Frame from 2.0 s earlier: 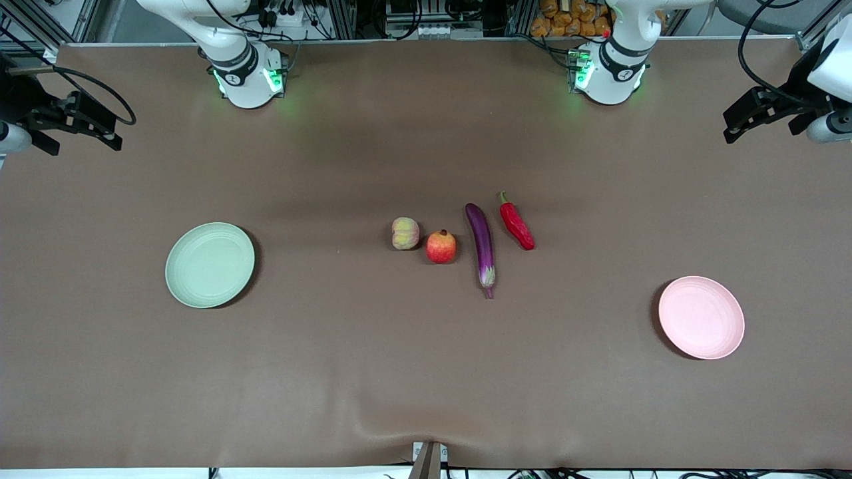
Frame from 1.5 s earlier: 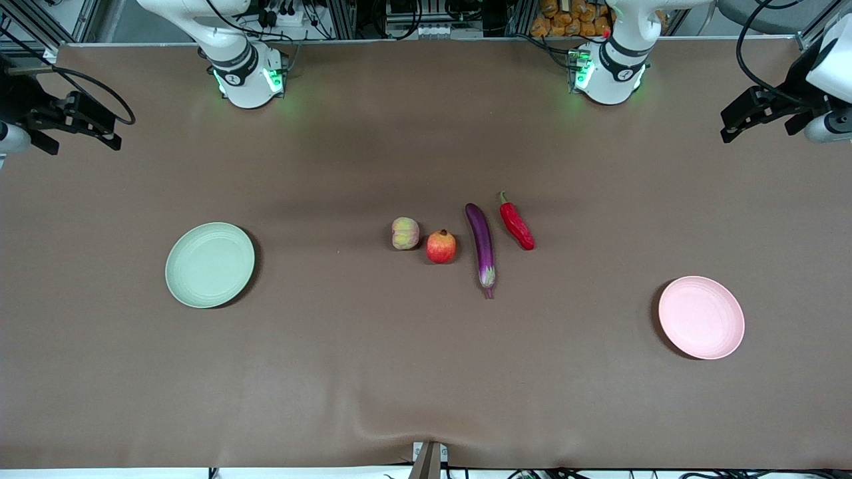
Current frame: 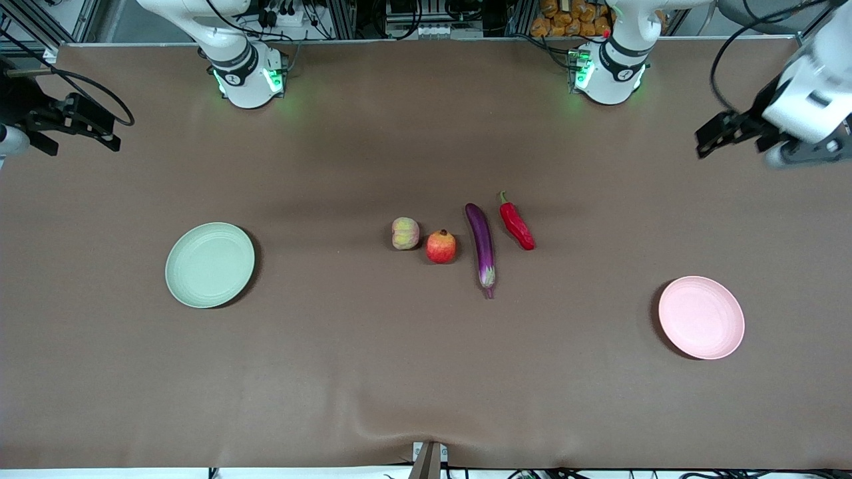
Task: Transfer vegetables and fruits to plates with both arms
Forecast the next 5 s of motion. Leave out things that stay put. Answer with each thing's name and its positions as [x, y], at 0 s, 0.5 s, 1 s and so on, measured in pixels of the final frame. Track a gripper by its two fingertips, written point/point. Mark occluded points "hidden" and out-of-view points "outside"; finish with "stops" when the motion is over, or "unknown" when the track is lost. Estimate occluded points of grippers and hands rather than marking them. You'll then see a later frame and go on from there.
red chili pepper: [516, 224] [516, 224] [516, 224] [516, 224] [516, 224] [578, 260] [678, 285] [710, 301] [715, 314] stops
robot's left gripper: [702, 154]/[756, 147] [623, 205]/[667, 198] [533, 225]/[566, 210] [495, 229]/[523, 210] [503, 232]/[519, 220] [556, 269]/[567, 261] [675, 290]/[688, 285] [717, 309]/[734, 308] [703, 320]/[741, 318] [598, 295]/[632, 282] [501, 272]/[531, 253]
robot's right gripper: [61, 151]/[118, 146] [58, 151]/[115, 147] [55, 151]/[112, 148] [55, 153]/[112, 149] [55, 155]/[113, 151] [80, 179]/[133, 176] [154, 202]/[202, 199] [282, 215]/[323, 226] [360, 206]/[395, 219] [379, 210]/[414, 220] [391, 216]/[424, 225]

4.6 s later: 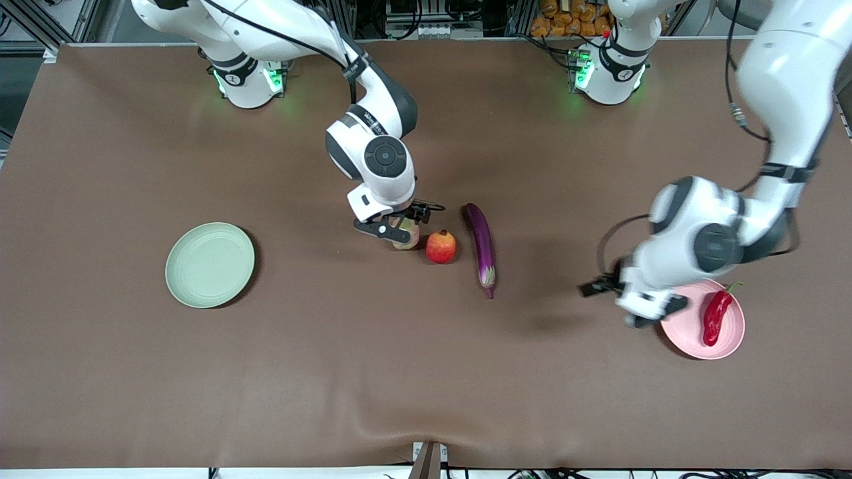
purple eggplant: [482, 247] [482, 247] [482, 247] [511, 257] [575, 279] [626, 295] [664, 308] [698, 320] [702, 324] stops
pale yellow-pink peach: [405, 233] [405, 233] [405, 233] [366, 243] [283, 266] [234, 269] [217, 255] [202, 242] hidden hidden [202, 242]
robot's left gripper: [586, 291]/[619, 278] [494, 271]/[524, 253] [473, 257]/[500, 245] [478, 255]/[491, 251] [548, 287]/[562, 284] [660, 302]/[676, 302] [712, 321]/[728, 323] [692, 322]/[712, 326] [703, 318]/[747, 324] [707, 281]/[760, 286] [720, 223]/[780, 222]
robot's right gripper: [382, 210]/[416, 220] [391, 217]/[425, 225] [397, 227]/[421, 234] [374, 230]/[399, 237] [278, 261]/[306, 266] [192, 266]/[219, 266] [180, 248]/[205, 246] [184, 245]/[218, 242] [213, 245]/[249, 246] [301, 223]/[336, 236] [387, 227]/[414, 248]

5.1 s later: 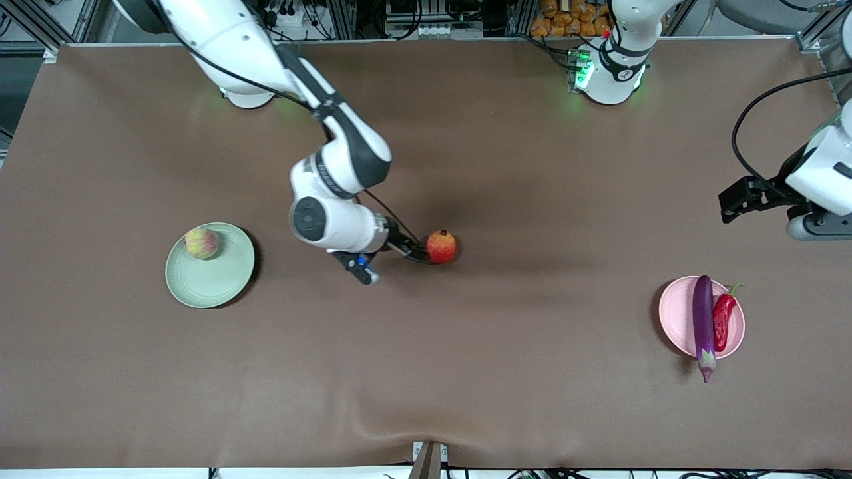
red pomegranate: [441, 247] [441, 247] [440, 248] [426, 252] [332, 271] [242, 289] [210, 284] [216, 274] stops
robot's left gripper: [725, 219]/[786, 218] [725, 201]/[786, 197] [718, 167]/[773, 162] [721, 154]/[777, 149] [723, 146]/[779, 140] [724, 142]/[781, 136] [724, 141]/[780, 136] [724, 141]/[780, 136] [726, 139]/[783, 134] [724, 139]/[782, 134] [717, 136]/[775, 132]
robot's right gripper: [396, 228]/[422, 249] [416, 232]/[441, 254] [428, 232]/[451, 251] [415, 240]/[436, 255] [323, 269]/[350, 276] [220, 287]/[251, 287] [194, 282]/[224, 282] [195, 272]/[227, 272] [202, 280]/[239, 278] [173, 280]/[215, 276] [112, 240]/[163, 235]

